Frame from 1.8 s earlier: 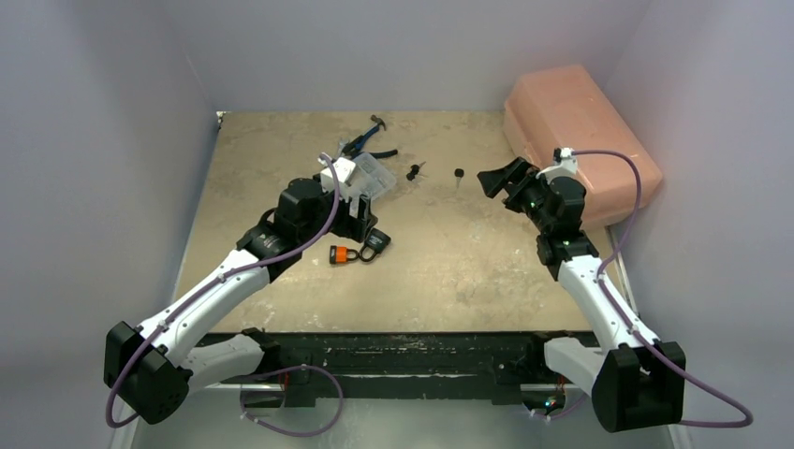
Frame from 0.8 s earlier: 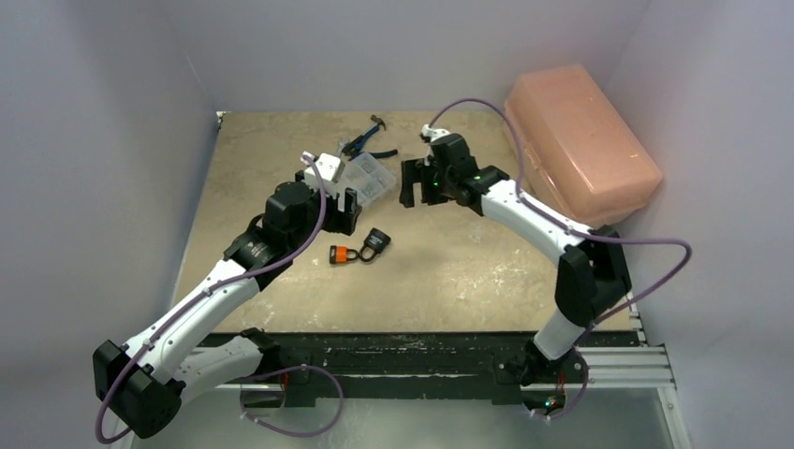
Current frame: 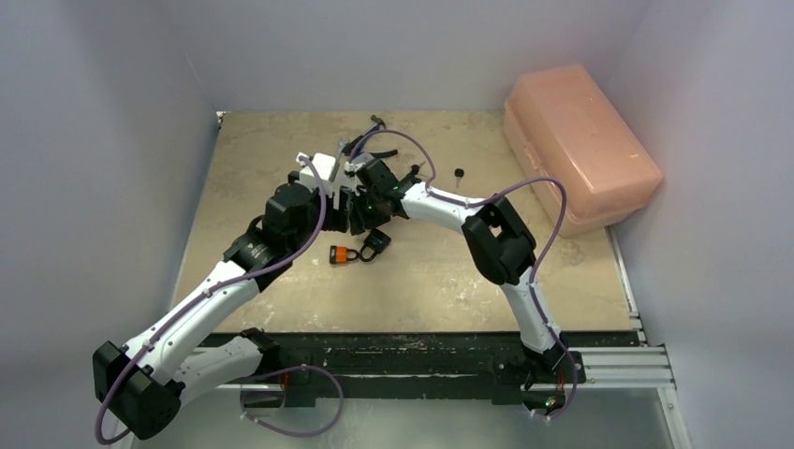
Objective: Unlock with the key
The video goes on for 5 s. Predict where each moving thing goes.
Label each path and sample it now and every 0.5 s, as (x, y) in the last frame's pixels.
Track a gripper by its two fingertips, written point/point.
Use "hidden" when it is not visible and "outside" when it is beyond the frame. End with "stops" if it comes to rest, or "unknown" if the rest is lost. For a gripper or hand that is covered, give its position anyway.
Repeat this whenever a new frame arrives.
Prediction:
black padlock: (375, 244) (385, 256) (394, 271) (393, 274) (391, 274) hidden hidden hidden (388, 258) stops
robot's left gripper: (321, 193)/(351, 203) (321, 194)/(351, 203) (322, 194)/(351, 204) (321, 197)/(350, 206) (320, 198)/(349, 208) (320, 199)/(349, 208) (320, 199)/(349, 208) (319, 200)/(348, 209) (319, 200)/(348, 209) (343, 216)/(368, 228) (359, 237)/(384, 254)
robot's right gripper: (354, 232)/(368, 226) (377, 240)/(392, 234) (387, 263)/(409, 255) (389, 288)/(409, 280) (386, 286)/(407, 279) (390, 289)/(411, 281) (357, 292)/(377, 285) (350, 279)/(372, 271) (356, 259)/(381, 248) (406, 252)/(440, 250) (435, 231)/(469, 236)

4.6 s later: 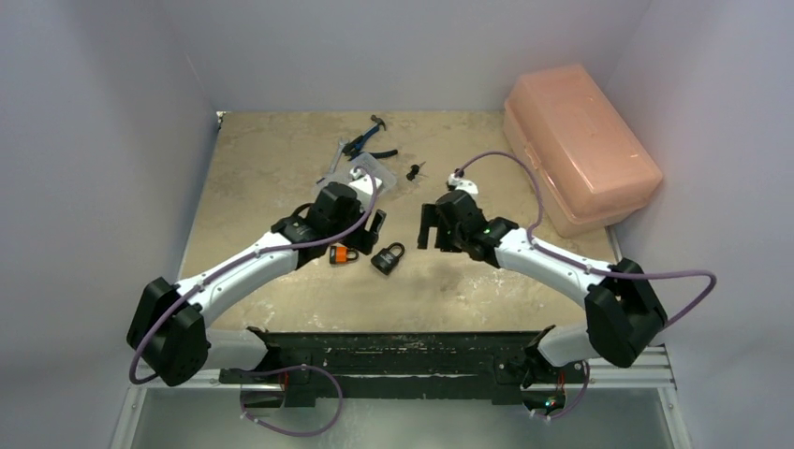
key with black head: (459, 176) (459, 176) (459, 176) (459, 176) (459, 176) (457, 177) (458, 179) (459, 181) (450, 186) (438, 198) (424, 217)
robot's left gripper: (351, 224)/(376, 238) (357, 236)/(382, 253) (336, 211)/(365, 224) (333, 209)/(362, 222) (332, 209)/(361, 222) (332, 209)/(361, 221) (332, 208)/(361, 221) (331, 208)/(360, 220) (331, 208)/(360, 220) (342, 209)/(367, 224) (361, 218)/(376, 244)
robot's right gripper: (420, 239)/(455, 241) (443, 224)/(476, 232) (443, 175)/(472, 182) (456, 169)/(479, 173) (451, 169)/(471, 171) (451, 169)/(468, 171) (452, 171)/(467, 173) (455, 174)/(464, 175) (453, 187)/(462, 188) (429, 185)/(437, 185) (415, 204)/(420, 204)

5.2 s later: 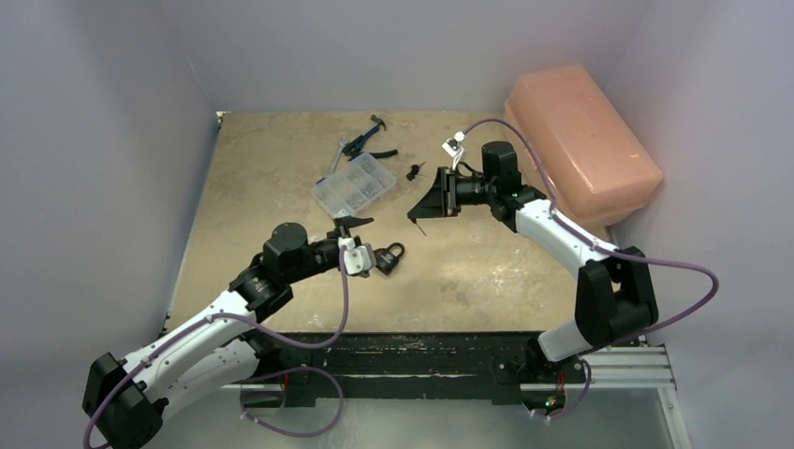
key with black head: (417, 226) (402, 245) (398, 250) hidden hidden (375, 232) (361, 217) (348, 204) (339, 196) (334, 192) (334, 192)
robot's left gripper: (373, 219)/(382, 248) (388, 226)/(391, 253) (390, 230)/(392, 252) (391, 235)/(393, 247) (392, 238)/(392, 241) (379, 232)/(380, 236) (358, 218)/(361, 220) (339, 199)/(342, 201) (334, 190)/(337, 191) stops
robot's right gripper: (409, 214)/(412, 214) (394, 236)/(395, 234) (389, 241)/(390, 239) (387, 241)/(386, 238) (387, 244)/(385, 237) (396, 180)/(420, 174) (446, 172)/(476, 186) (411, 203)/(442, 222) (383, 232)/(415, 248) (381, 242)/(412, 257) (377, 249)/(408, 264)

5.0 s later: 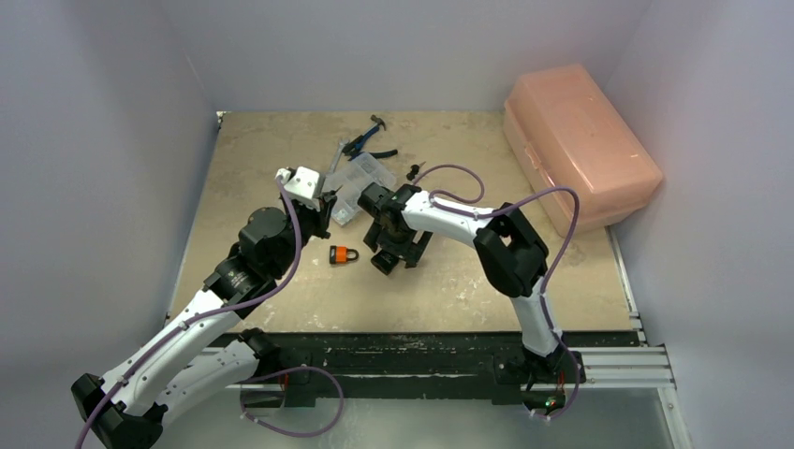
black padlock: (388, 258) (388, 258) (386, 255) (396, 237) (425, 208) (426, 208) (426, 207) (434, 205) (434, 208) (429, 210) (429, 212)
key with black head: (334, 192) (334, 192) (334, 192) (334, 193) (338, 194) (345, 201) (365, 217) (382, 224) (396, 229) (403, 227) (404, 224)
robot's left gripper: (331, 194)/(334, 195) (331, 194)/(334, 195) (331, 194)/(334, 195) (330, 193)/(333, 194) (341, 196)/(344, 197) (343, 203)/(346, 203) (359, 218)/(361, 219) (373, 228)/(375, 228) (390, 231)/(391, 231) (397, 232)/(399, 232) (396, 223)/(398, 223)
robot's right gripper: (378, 249)/(409, 264) (378, 252)/(402, 263) (380, 254)/(398, 262) (386, 223)/(402, 234) (420, 195)/(429, 209) (422, 192)/(433, 205) (422, 190)/(426, 204) (435, 192)/(435, 208) (434, 193)/(435, 208) (428, 196)/(427, 213) (428, 198)/(427, 215)

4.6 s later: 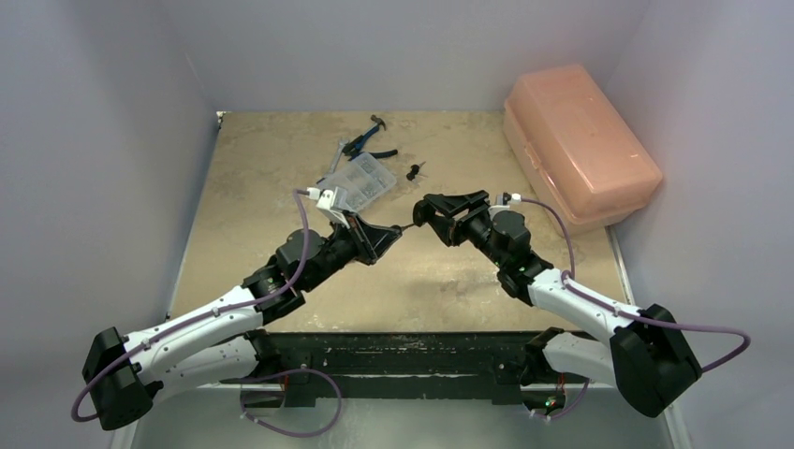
robot's left gripper: (397, 230)/(399, 230) (398, 221)/(400, 222) (401, 222)/(403, 222) (403, 221)/(405, 222) (406, 221)/(408, 221) (407, 220)/(409, 221) stops

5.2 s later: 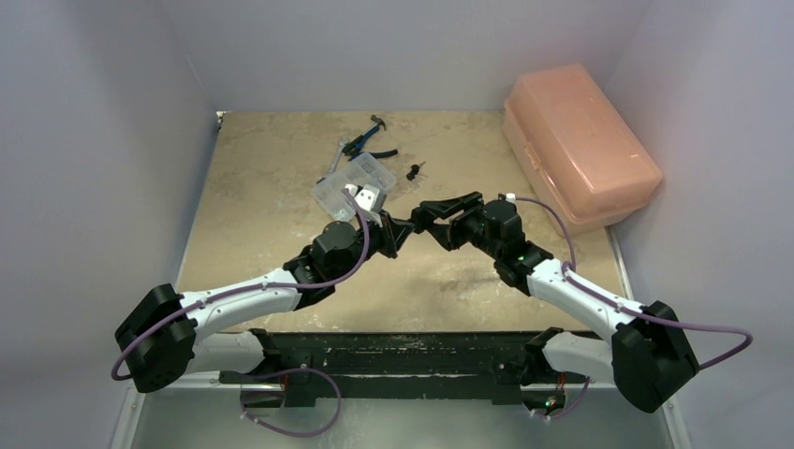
key with black head: (414, 223) (413, 224) (415, 224) (417, 222) hidden hidden hidden hidden (404, 223) (399, 217) (396, 209)
robot's left gripper: (412, 223)/(414, 225) (410, 224)/(412, 225) (412, 225)/(415, 226) (418, 219)/(420, 220) (406, 221)/(429, 236) (391, 218)/(418, 239) (408, 221)/(428, 235) (421, 223)/(431, 230) (408, 221)/(418, 225) (402, 217)/(410, 220) (399, 207)/(407, 208)
robot's right gripper: (423, 205)/(425, 223) (422, 205)/(424, 223) (423, 207)/(426, 225) (427, 202)/(430, 220) (422, 207)/(425, 225) (427, 212)/(433, 229) (427, 212)/(434, 228) (431, 209)/(437, 224) (432, 196)/(440, 212) (434, 218)/(435, 223) (421, 223)/(420, 229)

